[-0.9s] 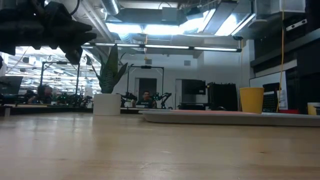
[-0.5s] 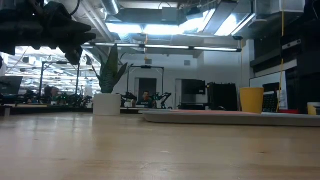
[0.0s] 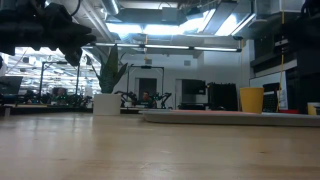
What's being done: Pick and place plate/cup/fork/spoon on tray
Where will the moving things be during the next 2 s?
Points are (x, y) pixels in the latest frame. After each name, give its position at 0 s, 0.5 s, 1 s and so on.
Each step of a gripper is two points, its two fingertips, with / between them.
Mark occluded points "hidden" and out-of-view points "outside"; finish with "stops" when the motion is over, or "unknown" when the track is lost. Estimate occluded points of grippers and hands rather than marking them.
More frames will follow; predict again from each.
robot's right gripper: (288, 28)/(283, 30) (295, 27)/(289, 29) stops

